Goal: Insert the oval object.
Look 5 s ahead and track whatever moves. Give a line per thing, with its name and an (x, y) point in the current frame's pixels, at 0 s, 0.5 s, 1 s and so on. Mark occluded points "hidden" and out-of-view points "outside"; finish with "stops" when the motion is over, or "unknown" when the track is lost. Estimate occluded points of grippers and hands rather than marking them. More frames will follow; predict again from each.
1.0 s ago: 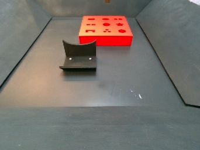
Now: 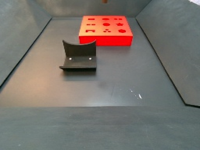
brown oval peg: (105, 2) (103, 2) (101, 2) (112, 4) (112, 5) (115, 6) (114, 6) (109, 5) (104, 6) (106, 8) (104, 9)

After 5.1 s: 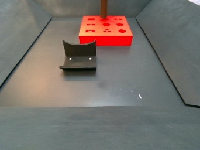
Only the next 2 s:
brown oval peg: (104, 9) (107, 10) (105, 10) (109, 10) (108, 10)

